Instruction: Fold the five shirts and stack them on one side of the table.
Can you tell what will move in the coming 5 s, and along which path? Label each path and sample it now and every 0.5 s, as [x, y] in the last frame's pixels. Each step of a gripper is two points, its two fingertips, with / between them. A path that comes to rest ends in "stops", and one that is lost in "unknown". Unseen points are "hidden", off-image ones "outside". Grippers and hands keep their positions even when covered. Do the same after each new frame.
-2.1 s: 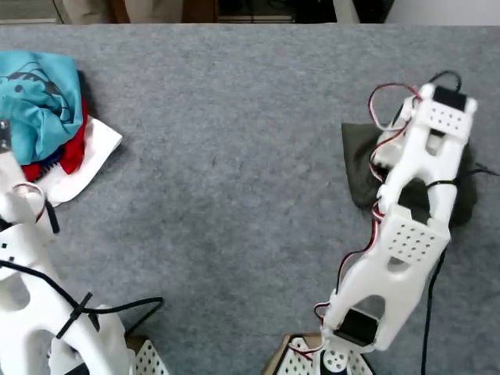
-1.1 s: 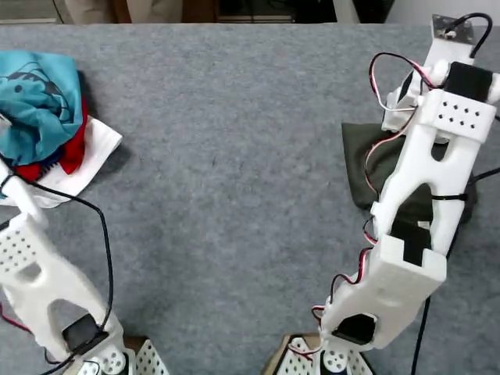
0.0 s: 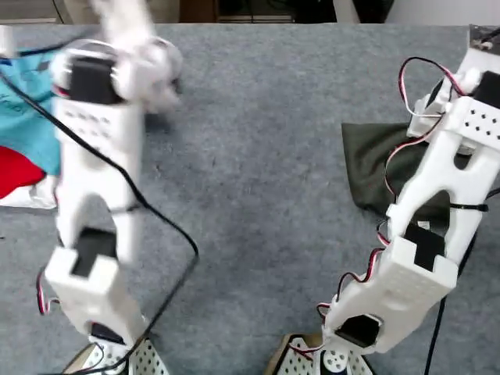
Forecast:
teal printed T-shirt: [58, 108] [83, 116] [83, 116] [84, 116] [89, 119] [102, 135] [95, 167] [93, 179] [92, 181] [92, 181] [101, 182]
left gripper: [156, 109]/[150, 112] [216, 160]/[202, 162] [56, 145]/[31, 156] [58, 156]/[41, 163] [69, 160]/[62, 163] [98, 185]/[91, 187] [66, 272]/[58, 275] [41, 275]/[29, 284] [26, 251]/[10, 264] [30, 240]/[15, 253] [24, 234]/[11, 247]
right gripper: [420, 143]/[440, 148] [428, 140]/[448, 145] [401, 138]/[421, 142] [372, 136]/[393, 139] [365, 135]/[386, 138] [352, 136]/[373, 138] [277, 144]/[299, 140] [201, 157]/[223, 150] [168, 174]/[191, 166] [171, 187]/[187, 181] [201, 181]/[209, 178]

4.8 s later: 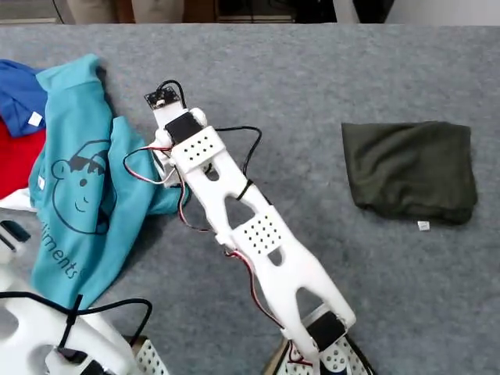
teal printed T-shirt: [92, 181] [118, 184] [156, 194] [187, 211] [201, 218] [202, 219] [202, 219] [202, 219] [206, 220] [213, 223] [221, 226]
left gripper: [30, 238]/[16, 251] [24, 227]/[10, 239] [52, 214]/[28, 219] [77, 196]/[43, 212] [94, 187]/[51, 209] [93, 190]/[52, 212] [89, 195]/[52, 214] [78, 203]/[60, 212] [76, 200]/[66, 206] [84, 189]/[69, 198] [93, 178]/[73, 191]
right gripper: [176, 188]/[184, 185] [243, 178]/[250, 176] [314, 204]/[321, 203] [349, 242]/[356, 244] [374, 250]/[390, 255] [354, 211]/[378, 215] [278, 170]/[304, 167] [238, 162]/[259, 156] [252, 172]/[271, 167] [280, 183]/[297, 180] [307, 195]/[324, 193]

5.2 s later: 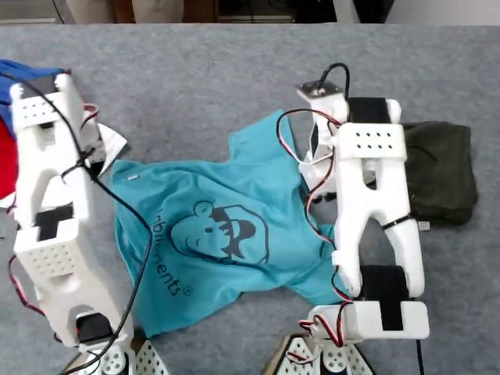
teal printed T-shirt: [223, 227] [223, 227] [223, 227] [223, 227] [223, 227] [223, 227] [223, 227] [223, 225] [225, 223] [226, 221] [229, 193]
left gripper: [96, 173]/[74, 187] [113, 168]/[80, 187] [123, 165]/[83, 187] [125, 172]/[88, 190] [128, 179]/[94, 194] [129, 176]/[97, 194] [130, 175]/[98, 194] [130, 174]/[98, 193] [126, 173]/[103, 187] [121, 172]/[109, 179] [102, 151]/[95, 156]
right gripper: [318, 199]/[334, 198] [315, 163]/[336, 160] [305, 134]/[329, 130] [285, 126]/[310, 123] [273, 134]/[298, 130] [273, 136]/[297, 132] [280, 135]/[291, 133] [279, 127]/[286, 126] [283, 124]/[290, 124] [290, 123]/[297, 123] [310, 101]/[317, 101]

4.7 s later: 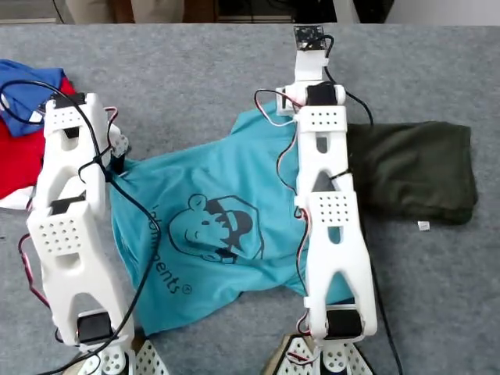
teal printed T-shirt: [227, 220] [230, 175] [234, 130] [229, 128] [225, 126] [221, 125] [227, 128] [236, 145] [240, 157] [241, 164] [240, 171]
left gripper: [119, 172]/[112, 177] [91, 137]/[84, 142] [62, 102]/[56, 107] [69, 97]/[63, 103] [76, 93]/[70, 99] [84, 88]/[78, 95] [94, 100]/[87, 107] [97, 123]/[91, 129] [113, 150]/[106, 155] [118, 164]/[111, 169] [119, 174]/[112, 179]
right gripper: [292, 123]/[299, 123] [321, 87]/[329, 86] [351, 51]/[359, 50] [340, 40]/[347, 39] [328, 30]/[336, 29] [310, 21]/[318, 19] [295, 23]/[303, 21] [298, 47]/[305, 44] [305, 73]/[312, 71] [313, 103]/[320, 100] [318, 152]/[325, 149]

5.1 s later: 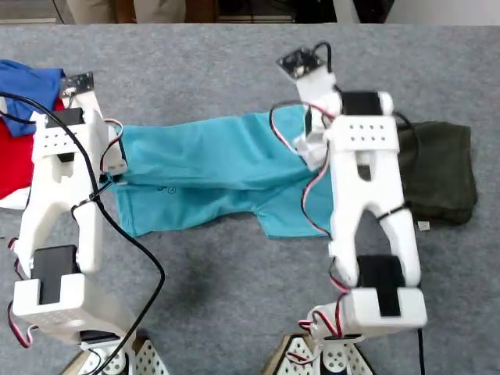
left gripper: [120, 176]/[112, 180] [126, 191]/[119, 195] [134, 205]/[127, 207] [152, 215]/[122, 213] [128, 160]/[103, 166] [138, 164]/[111, 172] stops
right gripper: [319, 163]/[326, 160] [327, 187]/[334, 184] [331, 201]/[338, 198] [322, 214]/[348, 204] [299, 177]/[323, 168] [279, 176]/[304, 168] [278, 182]/[301, 174] [276, 193]/[295, 186] stops

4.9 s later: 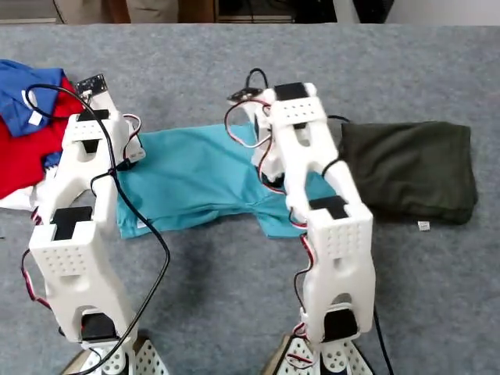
left gripper: [136, 165]/[110, 172] [136, 165]/[110, 172] [136, 165]/[110, 172] [136, 165]/[110, 172] [136, 165]/[110, 172] [136, 165]/[110, 172] [134, 164]/[110, 171] [120, 164]/[109, 167] [111, 159]/[104, 161] [109, 153]/[102, 156] [102, 147]/[95, 149]
right gripper: [273, 188]/[295, 181] [282, 206]/[299, 199] [286, 203]/[305, 196] [283, 194]/[301, 188] [289, 191]/[305, 186] [303, 190]/[320, 186] [313, 178]/[331, 174] [305, 145]/[327, 142] [307, 133]/[327, 130] [303, 128]/[316, 125] [310, 126]/[318, 124]

